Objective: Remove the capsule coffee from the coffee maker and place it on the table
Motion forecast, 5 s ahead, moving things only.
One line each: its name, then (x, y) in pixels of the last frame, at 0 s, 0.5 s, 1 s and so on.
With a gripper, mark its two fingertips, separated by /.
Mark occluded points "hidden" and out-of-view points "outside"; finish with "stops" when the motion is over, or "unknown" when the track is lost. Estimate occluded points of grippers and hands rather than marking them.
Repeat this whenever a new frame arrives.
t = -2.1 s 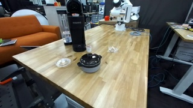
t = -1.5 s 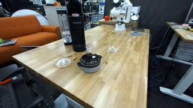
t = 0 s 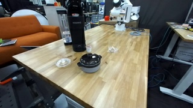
white coffee capsule: (76, 17) (76, 17) (76, 17) (76, 17) (76, 17) (76, 17) (76, 17) (77, 16) (81, 12) (84, 8) (88, 9)
robot gripper: (67, 7)/(84, 8) (67, 8)/(84, 8) (67, 9)/(84, 9) (68, 12)/(85, 12) (70, 14)/(83, 14) (73, 15)/(80, 15) (74, 16)/(79, 16) (75, 14)/(80, 14) (79, 10)/(84, 10) (82, 5)/(87, 6) (86, 5)/(91, 6)

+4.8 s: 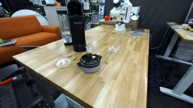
white coffee capsule: (86, 6) (90, 13) (89, 26) (91, 36) (92, 42) (94, 47) (95, 51) (97, 50) (100, 50) stops
robot gripper: (84, 3)/(89, 3) (88, 9)/(93, 10) (89, 22)/(93, 23) (90, 32)/(94, 33) (92, 39)/(96, 40) (94, 43)/(97, 44) (95, 48)/(98, 49) (96, 47)/(100, 48) (94, 40)/(103, 43) (89, 34)/(101, 38) outside

